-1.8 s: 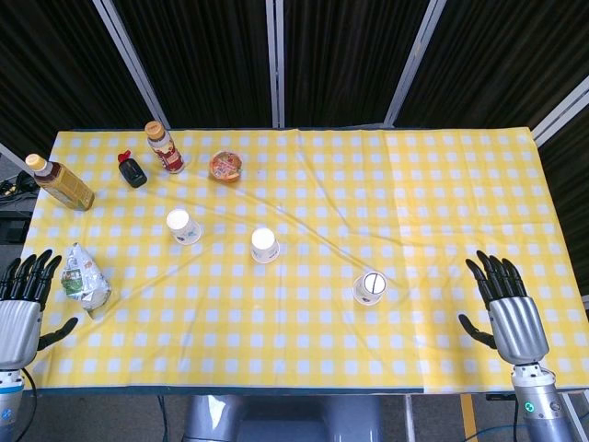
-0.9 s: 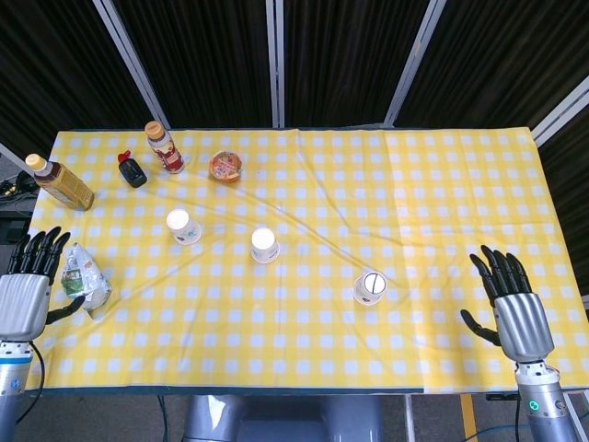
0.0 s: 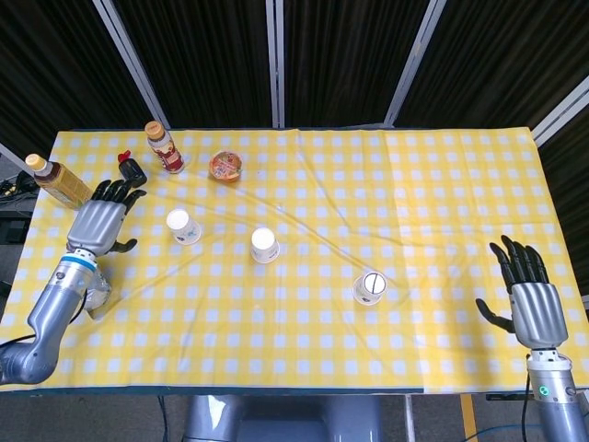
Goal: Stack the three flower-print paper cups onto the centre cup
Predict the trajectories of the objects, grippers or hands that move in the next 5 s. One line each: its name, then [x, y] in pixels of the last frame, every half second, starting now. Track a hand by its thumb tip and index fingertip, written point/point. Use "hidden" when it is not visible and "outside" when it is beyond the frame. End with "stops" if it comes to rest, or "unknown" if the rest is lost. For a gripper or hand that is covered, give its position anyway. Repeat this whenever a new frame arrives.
white flower-print paper cup: [183, 227] [183, 227] [183, 227] [185, 227] [201, 219] [246, 223] [260, 230] [262, 236] stops
left robot hand: [135, 241]/[145, 193] [151, 233]/[159, 194] [168, 235]/[176, 199] [174, 232]/[182, 206] [188, 224]/[197, 198] [231, 229]/[245, 203] [245, 236]/[261, 210] [247, 241]/[262, 216] [245, 253]/[270, 195] [182, 255]/[194, 192] [107, 293]/[98, 229]
right robot hand: [479, 301]/[491, 244] [480, 299]/[493, 242] [480, 298]/[493, 242] [479, 299]/[492, 243] [482, 298]/[497, 242] [486, 297]/[502, 240] [490, 296]/[508, 239] [491, 296]/[510, 239] [489, 297]/[506, 240] [480, 296]/[495, 239] [439, 293]/[440, 242]

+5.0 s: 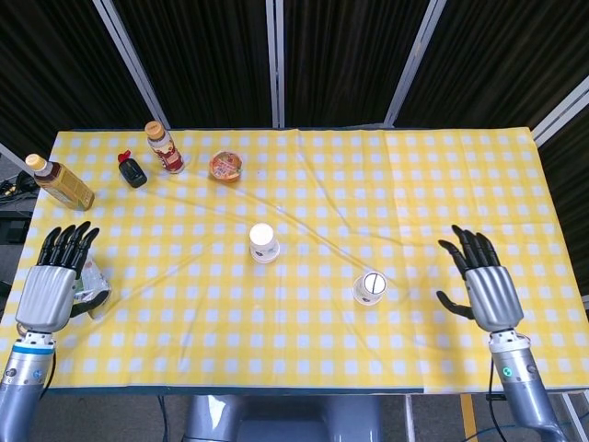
white flower-print paper cup with black line on base: [370, 288] [370, 288] [370, 288] [369, 288] [358, 282] [314, 254] [283, 236] [270, 231] [264, 233] [262, 233] [267, 238]
left robot hand: [107, 293]/[98, 229] [101, 294]/[89, 229] [101, 293]/[89, 228] [100, 292]/[89, 226] [98, 290]/[86, 224] stops
right robot hand: [439, 293]/[440, 242] [388, 307]/[378, 261] [383, 305]/[374, 264] [379, 303]/[371, 268] [369, 294]/[365, 265] [326, 267]/[320, 236] [295, 248]/[289, 218] [281, 243]/[276, 214] [275, 245]/[268, 215] [273, 245]/[265, 216] [277, 250]/[270, 221]

